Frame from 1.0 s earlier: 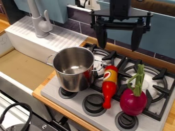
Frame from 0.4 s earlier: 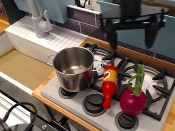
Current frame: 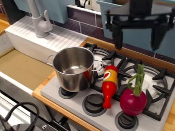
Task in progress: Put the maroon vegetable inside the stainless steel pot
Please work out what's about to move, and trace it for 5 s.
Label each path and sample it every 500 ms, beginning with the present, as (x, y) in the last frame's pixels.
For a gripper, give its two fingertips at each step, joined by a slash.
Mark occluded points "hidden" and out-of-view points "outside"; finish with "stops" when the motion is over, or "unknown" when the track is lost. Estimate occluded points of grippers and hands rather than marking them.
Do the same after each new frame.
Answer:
maroon toy beet with green stalks: (135, 96) (135, 96) (135, 96) (133, 94) (135, 85) (119, 63) (84, 43) (70, 45) (73, 55) (76, 62) (75, 62)
black robot gripper: (119, 49)/(154, 51) (120, 76)/(153, 82) (118, 86)/(145, 92) (130, 85)/(136, 86) (133, 73)/(139, 74) (115, 46)/(121, 47) (80, 24)/(85, 24) (63, 29)/(68, 29) (67, 43)/(72, 43) (70, 52)/(76, 52) (63, 46)/(83, 47)

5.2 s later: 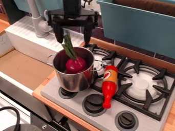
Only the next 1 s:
maroon toy beet with green stalks: (75, 62) (77, 61) (79, 59)
black robot gripper: (60, 43)/(87, 44) (76, 42)/(100, 41) (87, 41)/(112, 39)

